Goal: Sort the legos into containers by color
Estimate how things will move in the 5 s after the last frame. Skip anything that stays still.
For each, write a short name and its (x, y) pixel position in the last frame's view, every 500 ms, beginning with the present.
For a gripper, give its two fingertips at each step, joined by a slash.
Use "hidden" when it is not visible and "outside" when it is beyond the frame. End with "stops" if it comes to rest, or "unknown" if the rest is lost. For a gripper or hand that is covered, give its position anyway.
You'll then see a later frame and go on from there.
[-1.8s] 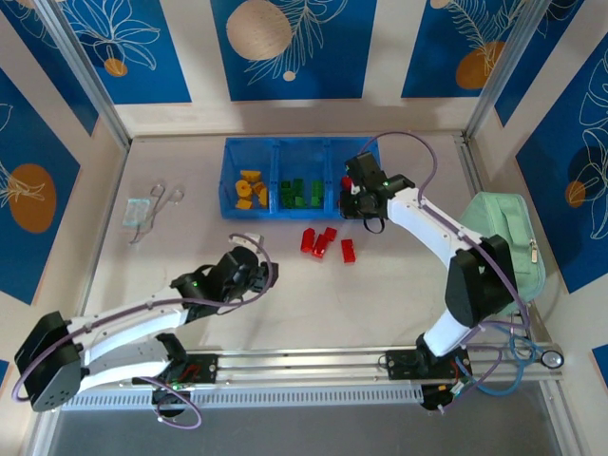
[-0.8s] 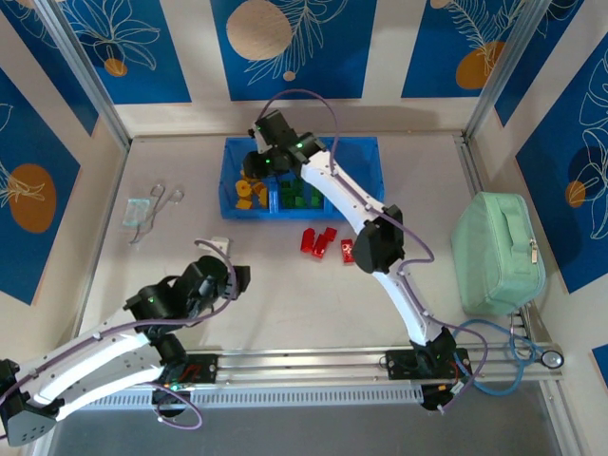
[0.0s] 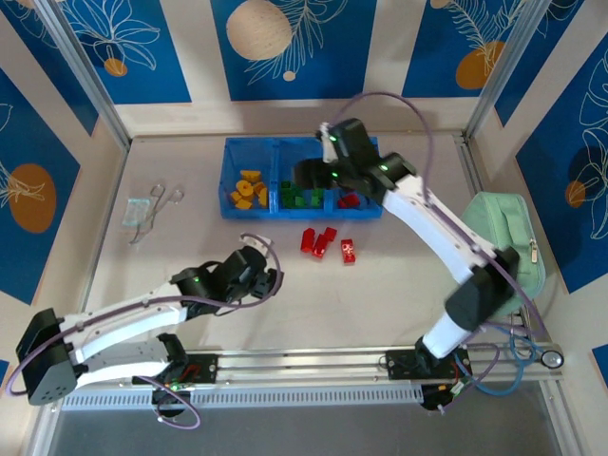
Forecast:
long red lego brick: (308, 240) hidden (308, 240) hidden hidden (339, 175) (340, 178) (341, 182) (343, 187) stops
long red lego brick: (348, 251) (348, 251) (348, 251) (348, 251) (348, 250) (348, 250) (351, 234) (355, 206) (359, 179) (360, 174) (361, 174)
robot's left gripper: (255, 266)/(277, 274) (298, 255)/(319, 264) (291, 244)/(311, 248) (299, 242)/(316, 245) (300, 242)/(309, 244) (316, 205)/(324, 206) (342, 180)/(350, 182) (337, 179)/(360, 185) (315, 218)/(339, 225) (286, 270)/(310, 276) (314, 234)/(336, 238)
robot's right gripper: (300, 175)/(325, 171) (360, 239)/(386, 241) (363, 240)/(388, 244) (362, 240)/(386, 244) (360, 239)/(384, 243) (353, 250)/(374, 254) (344, 251)/(356, 251) (358, 239)/(368, 239) (363, 175)/(372, 175) (343, 173)/(365, 173) (377, 209)/(402, 212)

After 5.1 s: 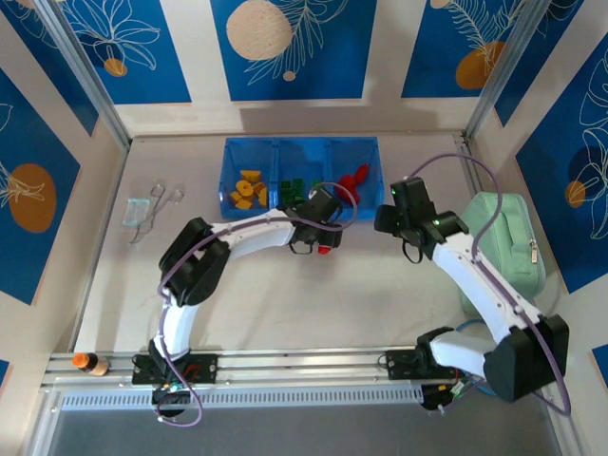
long red lego brick: (324, 242) (321, 245) hidden (341, 196) (341, 196) (341, 196) hidden hidden hidden hidden hidden
robot's left gripper: (314, 234)/(334, 237) (319, 240)/(325, 242) (340, 204)/(347, 206) (351, 176)/(357, 178) (337, 163)/(359, 169) (276, 198)/(301, 205) (232, 242)/(257, 245) (223, 253)/(248, 255) stops
robot's right gripper: (386, 217)/(410, 222) (392, 226)/(415, 232) (391, 228)/(413, 234) (387, 236)/(409, 242) (369, 241)/(394, 245) (334, 232)/(361, 233) (323, 223)/(346, 224) (323, 223)/(342, 224) (330, 234)/(349, 235) (327, 229)/(346, 231) (330, 229)/(345, 229)

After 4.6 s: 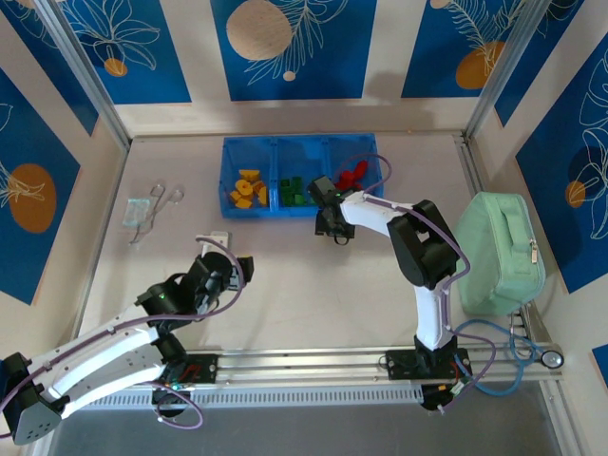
robot's left gripper: (221, 256)/(246, 258) (223, 257)/(248, 259) (224, 256)/(249, 259) (225, 256)/(250, 259) (223, 255)/(248, 258) (220, 256)/(246, 258) (209, 250)/(239, 253) (184, 245)/(219, 246) (157, 252)/(198, 249) (156, 258)/(194, 256) (150, 256)/(188, 250)
robot's right gripper: (327, 229)/(346, 230) (331, 229)/(345, 229) (334, 230)/(344, 230) (344, 219)/(353, 219) (350, 182)/(361, 184) (348, 184)/(372, 186) (361, 194)/(390, 198) (373, 224)/(409, 225) (393, 233)/(430, 236) (397, 252)/(434, 254) (400, 246)/(436, 251)

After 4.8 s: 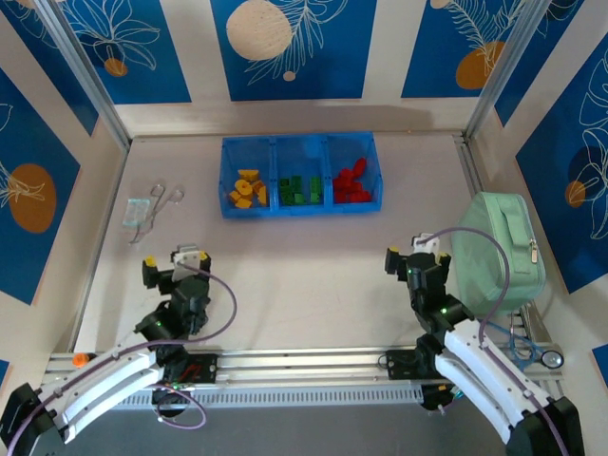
robot's left gripper: (153, 257)/(191, 252) (153, 253)/(190, 248) (150, 249)/(187, 241) (148, 246)/(183, 237) (147, 245)/(182, 236) (152, 243)/(187, 235) (155, 238)/(190, 230) (159, 235)/(194, 229) (169, 225)/(204, 223) (178, 215)/(212, 216) (174, 215)/(207, 215)
robot's right gripper: (399, 250)/(435, 253) (397, 242)/(432, 246) (403, 231)/(437, 237) (400, 217)/(434, 223) (403, 220)/(437, 226) (388, 218)/(422, 219) (383, 218)/(417, 216) (383, 218)/(417, 216) (384, 217)/(418, 215) (392, 206)/(424, 208) (392, 208)/(424, 210)

